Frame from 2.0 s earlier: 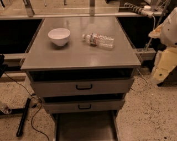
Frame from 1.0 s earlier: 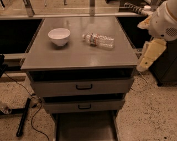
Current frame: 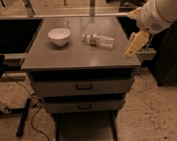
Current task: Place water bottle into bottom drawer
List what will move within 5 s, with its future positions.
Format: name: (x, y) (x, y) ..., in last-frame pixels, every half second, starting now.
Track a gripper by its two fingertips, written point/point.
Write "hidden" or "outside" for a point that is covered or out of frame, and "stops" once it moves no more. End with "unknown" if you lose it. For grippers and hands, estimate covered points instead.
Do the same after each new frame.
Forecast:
clear plastic water bottle: (99, 40) (99, 40) (99, 40) (99, 40) (99, 40) (99, 40) (99, 40) (97, 40) (95, 40) stops
robot gripper with yellow fingers: (125, 57)/(127, 15) (121, 54)/(124, 15) (118, 52)/(123, 17) (114, 52)/(119, 20) (110, 52)/(116, 24) (105, 52)/(112, 28) (100, 54)/(105, 31) (99, 52)/(103, 34) (99, 48)/(101, 37) stops

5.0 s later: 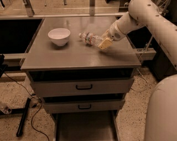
clear plastic water bottle: (94, 40) (99, 38) (107, 36) (113, 43) (118, 55) (121, 66) (119, 72) (117, 92) (115, 108) (114, 109) (111, 112)
robot gripper with yellow fingers: (99, 47)/(101, 37) (104, 46)/(106, 36) (112, 45)/(115, 33) (119, 53)/(122, 39) (124, 67)/(127, 52) (127, 78)/(130, 62) (126, 84)/(129, 68) (124, 105)/(125, 88) (121, 121)/(122, 105) (121, 122)/(121, 105) (117, 123)/(118, 109)

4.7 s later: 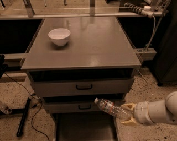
clear plastic water bottle: (113, 109) (109, 113) (108, 116) (107, 119) (107, 120) (105, 120) (104, 119) (103, 119) (99, 121) (95, 125) (91, 127)
robot gripper with yellow fingers: (121, 122)/(121, 106) (116, 124)/(116, 110) (113, 126)/(114, 113) (113, 128)/(114, 117) (112, 129)/(113, 118) (110, 129)/(111, 118) (108, 127)/(110, 117) (107, 127)/(108, 117) (104, 129)/(105, 118) (100, 132)/(101, 122) (97, 134)/(97, 124)

